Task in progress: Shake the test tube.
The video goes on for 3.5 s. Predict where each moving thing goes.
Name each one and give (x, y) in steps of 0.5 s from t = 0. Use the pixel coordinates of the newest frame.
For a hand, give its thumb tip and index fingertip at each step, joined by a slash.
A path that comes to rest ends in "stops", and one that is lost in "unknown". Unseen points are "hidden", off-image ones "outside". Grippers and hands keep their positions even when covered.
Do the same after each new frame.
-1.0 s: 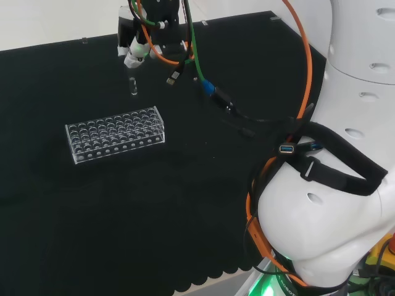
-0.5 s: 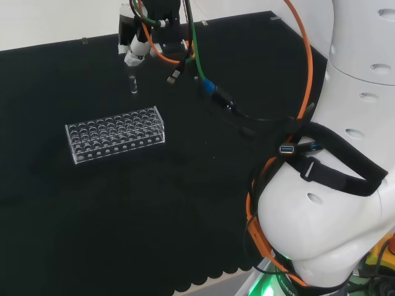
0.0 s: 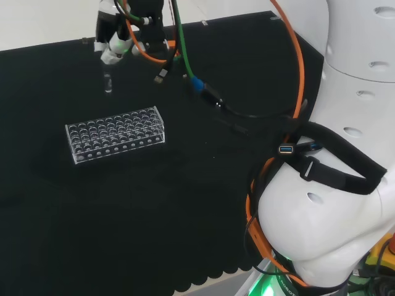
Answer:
clear glass test tube: (107, 72) (120, 72) (127, 68) (133, 65) (139, 61) (146, 58) (121, 62) (133, 69)
robot hand: (106, 59)/(101, 50) (118, 59)/(114, 50) (125, 55)/(121, 46) (132, 51)/(128, 42) (138, 47)/(135, 38) (144, 46)/(141, 37) (122, 49)/(118, 39) (131, 56)/(127, 47)

